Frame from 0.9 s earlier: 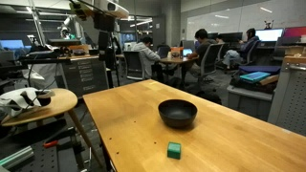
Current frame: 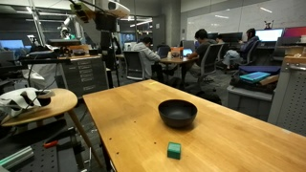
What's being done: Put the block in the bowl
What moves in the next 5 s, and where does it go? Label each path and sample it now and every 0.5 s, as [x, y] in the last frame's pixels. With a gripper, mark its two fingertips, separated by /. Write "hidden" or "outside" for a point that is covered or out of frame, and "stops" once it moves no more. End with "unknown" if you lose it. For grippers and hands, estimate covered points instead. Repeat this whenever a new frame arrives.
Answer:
green block: [174, 150] [174, 150] [174, 150] [174, 150] [174, 150] [174, 150] [174, 150] [174, 150] [174, 150] [174, 150] [179, 140]
gripper: [106, 61]/[107, 60] [115, 65]/[119, 64] [132, 74]/[138, 70] [148, 96]/[153, 87] [159, 121]/[161, 107] [164, 140]/[164, 121] [165, 148]/[165, 128] [170, 156]/[170, 135] [174, 159]/[174, 143] [175, 156]/[174, 146] [178, 151]/[176, 142]

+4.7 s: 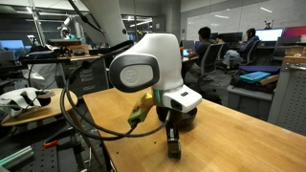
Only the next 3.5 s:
green block: [175, 150] [183, 132] [192, 113] [188, 110] [183, 109] [179, 108] [180, 114] [181, 117]
gripper: [175, 155]/[174, 145] [183, 144]/[180, 136] [197, 117]/[191, 112] [190, 97]/[185, 94] [179, 105]/[175, 101] [182, 111]/[178, 107] [183, 116]/[176, 109] [187, 106]/[177, 98]

